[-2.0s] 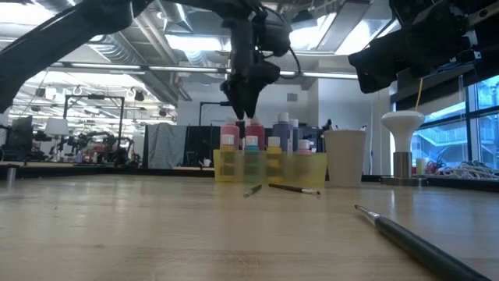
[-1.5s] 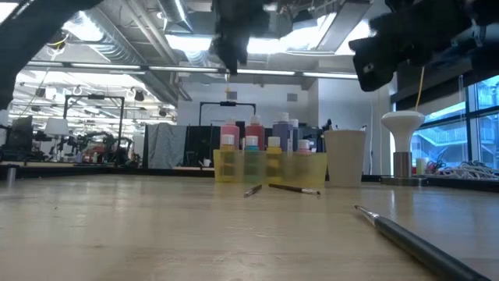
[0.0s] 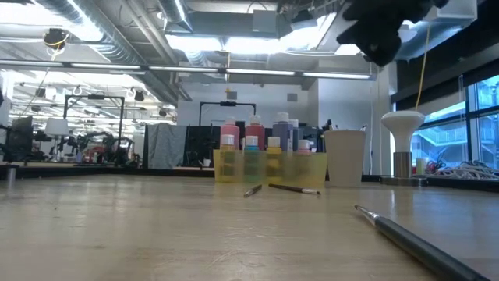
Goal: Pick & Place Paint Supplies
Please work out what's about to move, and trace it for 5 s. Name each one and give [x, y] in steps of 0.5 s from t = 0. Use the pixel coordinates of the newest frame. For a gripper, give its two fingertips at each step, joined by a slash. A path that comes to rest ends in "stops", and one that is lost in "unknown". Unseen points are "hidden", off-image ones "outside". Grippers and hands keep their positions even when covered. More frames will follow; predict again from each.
brown-handled paintbrush: [294, 189] [294, 189] [294, 189] [294, 189] [294, 189] [294, 189] [290, 189] [282, 188] [299, 156] [306, 103] [311, 66]
black-handled paintbrush: [253, 190] [253, 190] [253, 190] [253, 190] [253, 190] [253, 190] [245, 191] [227, 193] [229, 193] [221, 193] [213, 192]
robot's left gripper: outside [145, 26]/[138, 6] [149, 43]/[136, 22] [145, 55]/[130, 37] [145, 54]/[127, 35] [145, 54]/[127, 35] [144, 55]/[127, 37] [141, 53]/[121, 33] [139, 53]/[118, 33] [135, 51]/[110, 30] [134, 54]/[109, 32]
robot's right gripper: [344, 19]/[338, 41] [323, 88]/[328, 102] [310, 135]/[318, 142] [310, 172]/[320, 175] [315, 194]/[324, 194] [316, 196]/[322, 195] [317, 196]/[319, 196] [319, 196]/[319, 196] [337, 152]/[337, 152] [351, 102]/[351, 102] [348, 62]/[348, 62]

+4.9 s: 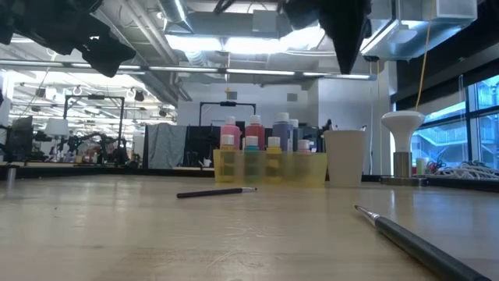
brown-handled paintbrush: [307, 75] [323, 41] [325, 45] [325, 37] [329, 48] [340, 57] [368, 84] [365, 89] [361, 95] [356, 101] [354, 121]
black-handled paintbrush: [215, 192] [204, 191] [193, 190] [184, 189] stops
robot's left gripper: [134, 54]/[109, 32] [134, 55]/[110, 33] [136, 56]/[113, 35] [148, 58]/[134, 42] [157, 58]/[146, 40] [164, 61]/[159, 39] [173, 69]/[172, 49] [174, 65]/[173, 46] [174, 65]/[172, 46] [174, 63]/[170, 42] [174, 62]/[170, 41]
robot's right gripper: [347, 75]/[347, 75] [366, 40]/[366, 40] [356, 51]/[356, 51] [346, 30]/[346, 30] [347, 32]/[347, 32] [352, 38]/[352, 38] [378, 64]/[378, 64] [374, 64]/[374, 64] [366, 73]/[366, 73] [361, 81]/[361, 81] [362, 93]/[362, 93]

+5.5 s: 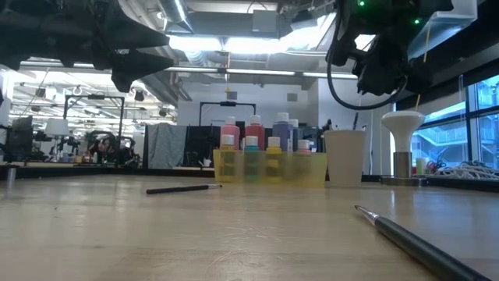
brown-handled paintbrush: [351, 140] [351, 151] stops
robot's left gripper: [174, 62]/[170, 42] [174, 62]/[170, 42] [174, 62]/[170, 42] [174, 63]/[170, 43] [174, 66]/[170, 47] [175, 77]/[173, 57] [180, 55]/[176, 33] [180, 41]/[176, 18] [180, 41]/[175, 17] [180, 37]/[174, 14] [179, 33]/[170, 7]
robot's right gripper: [362, 93]/[359, 92] [362, 81]/[351, 74] [357, 16]/[352, 2] outside outside outside outside outside outside outside outside

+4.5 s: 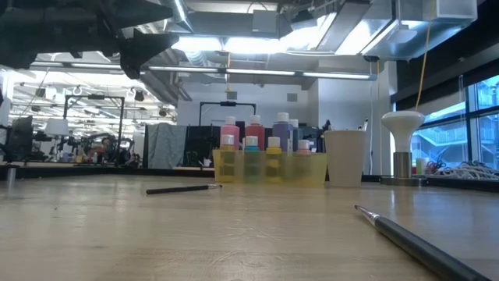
robot's left gripper: [180, 37]/[174, 14] [179, 33]/[170, 7] [179, 32]/[170, 7] [179, 33]/[170, 6] stops

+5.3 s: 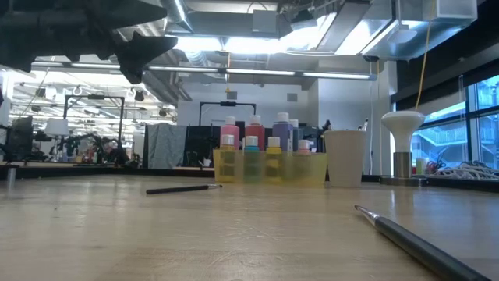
dark blue paint bottle: hidden [404, 33] [330, 63] [297, 84] [304, 94] [304, 116] [306, 127] [305, 139] [302, 145] [304, 150] [306, 161]
robot's right gripper: outside [405, 5]/[396, 18] [330, 47]/[329, 53] [302, 67]/[304, 71] [307, 79]/[310, 82] [305, 102]/[309, 104] [306, 108]/[310, 110] [305, 125]/[309, 127] [302, 131]/[306, 132] [303, 136]/[307, 137] [303, 148]/[307, 149]

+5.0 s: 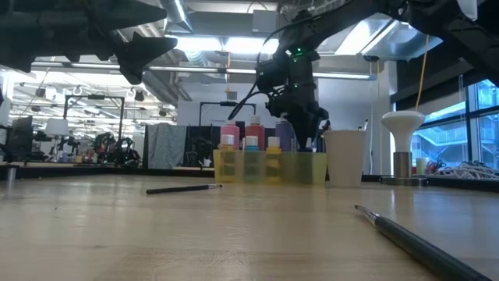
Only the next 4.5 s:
robot's left gripper: [178, 41]/[167, 16] [178, 41]/[167, 15] [178, 41]/[167, 16] [178, 41]/[167, 15] [178, 41]/[167, 16] [178, 41]/[167, 16] [178, 41]/[167, 16] [178, 42]/[167, 16] [179, 45]/[173, 13] [203, 24]/outside
robot's right gripper: [303, 148]/[307, 149] [302, 148]/[308, 149] [302, 149]/[310, 149] [303, 149]/[311, 149] [303, 137]/[310, 138] [303, 103]/[311, 106] [321, 34]/[325, 49] outside outside/[346, 4] [360, 16]/[360, 12]

